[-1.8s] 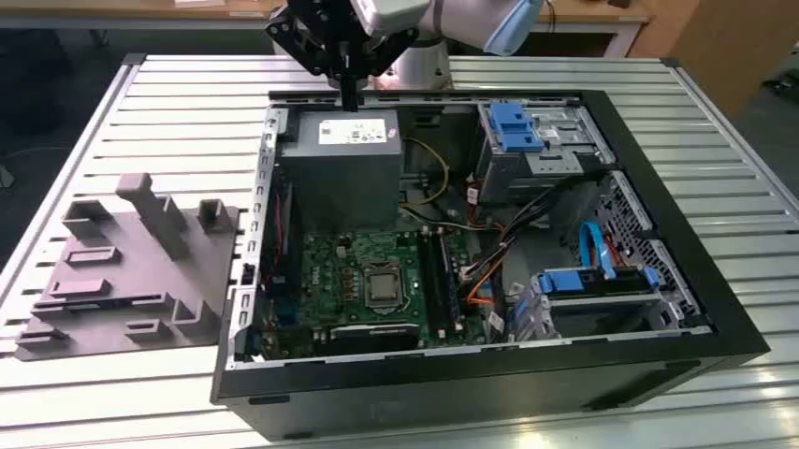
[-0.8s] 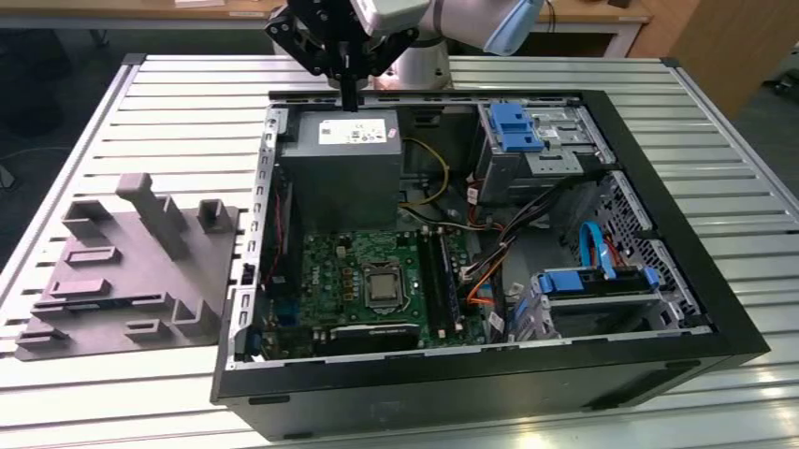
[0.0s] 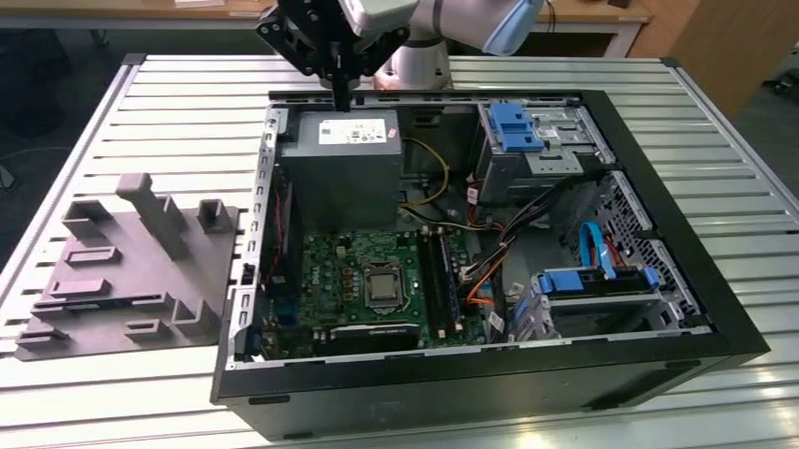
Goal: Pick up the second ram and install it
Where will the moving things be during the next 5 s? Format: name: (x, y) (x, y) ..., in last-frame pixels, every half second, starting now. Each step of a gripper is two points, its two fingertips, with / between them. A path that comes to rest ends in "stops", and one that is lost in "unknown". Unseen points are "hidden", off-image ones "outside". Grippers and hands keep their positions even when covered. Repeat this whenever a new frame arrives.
gripper: (346, 117)/(346, 117) (340, 117)/(340, 117) (334, 118)/(334, 118) (326, 118)/(326, 118) (318, 118)/(318, 118) (310, 119)/(310, 119) (300, 119)/(300, 119) (289, 120)/(289, 120) (276, 121)/(276, 121) (264, 122)/(263, 122) (250, 122)/(250, 122)

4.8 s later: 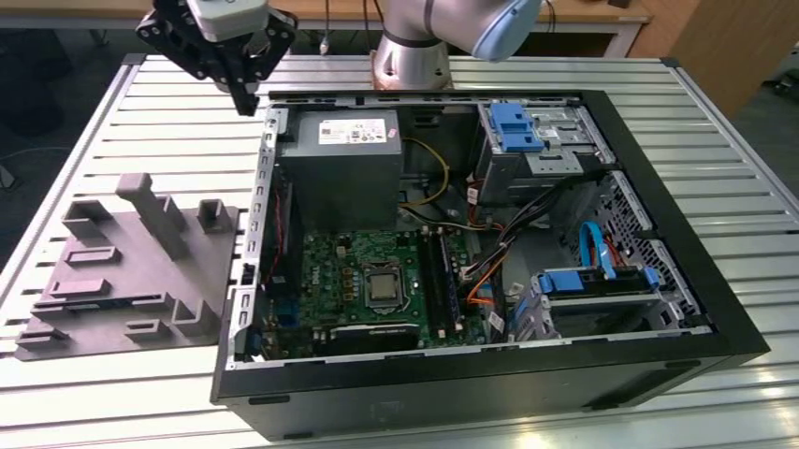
gripper: (255, 122)/(255, 122) (245, 123)/(245, 123) (236, 123)/(236, 123) (226, 124)/(226, 124) (217, 124)/(216, 124) (208, 125)/(208, 125) (199, 125)/(199, 125) (189, 126)/(189, 126) (176, 127)/(176, 127) (162, 127)/(162, 127) (150, 128)/(150, 128)

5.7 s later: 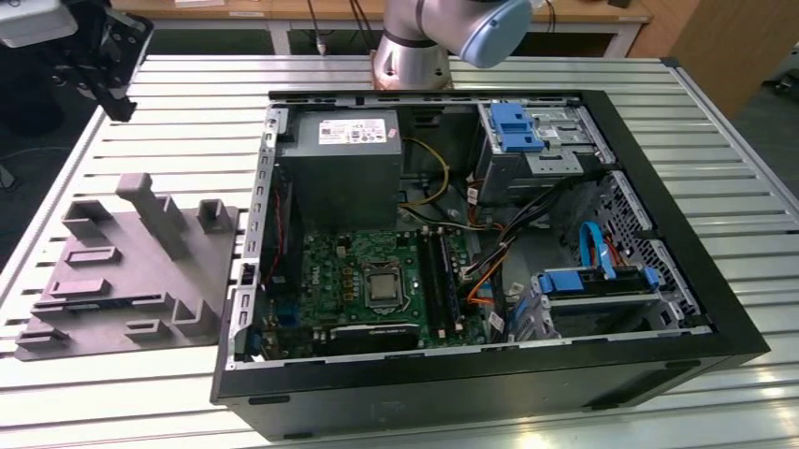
gripper: (134, 129)/(134, 129) (121, 130)/(121, 130) (113, 130)/(113, 130) (104, 131)/(104, 131) (99, 134)/(98, 134) (95, 137)/(95, 137) (91, 141)/(91, 141) (87, 146)/(87, 146) (85, 151)/(85, 151) (84, 157)/(84, 157) (83, 163)/(83, 163)

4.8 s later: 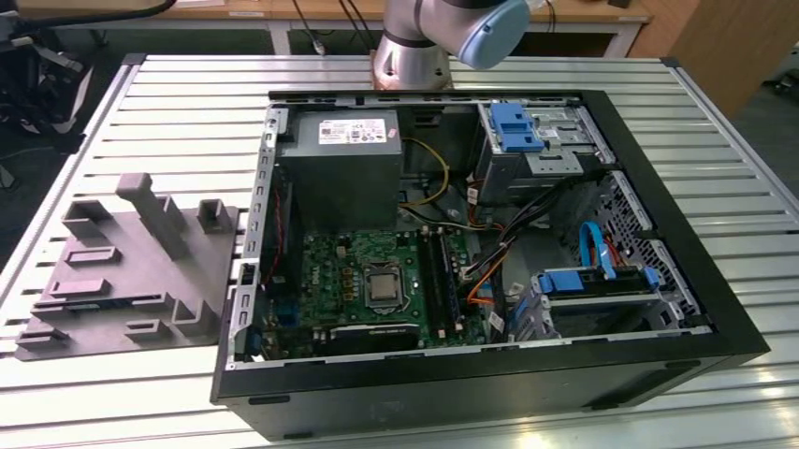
gripper: (83, 160)/(83, 160) (82, 167)/(82, 167) (81, 173)/(81, 173) (80, 179)/(79, 179) (79, 186)/(78, 186) (77, 192)/(77, 192) (76, 198)/(75, 198) (75, 203)/(75, 203) (75, 210)/(75, 210) (75, 216)/(75, 216) (75, 224)/(75, 224)

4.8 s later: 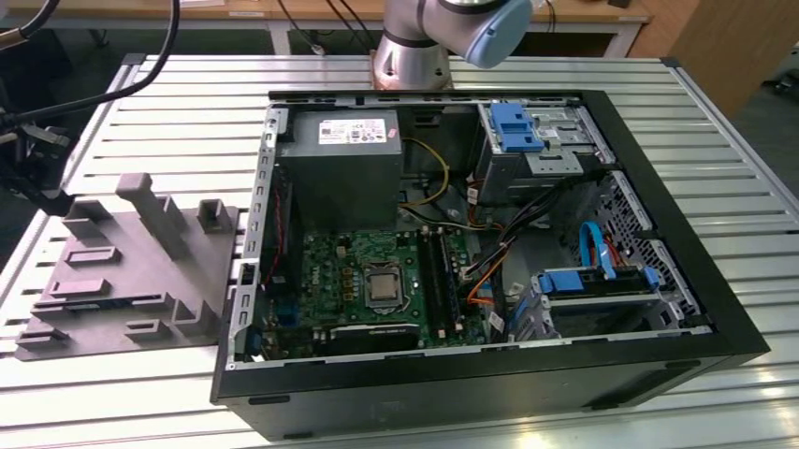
gripper: (75, 221)/(75, 221) (75, 228)/(75, 228) (75, 235)/(75, 235) (75, 242)/(74, 242) stops

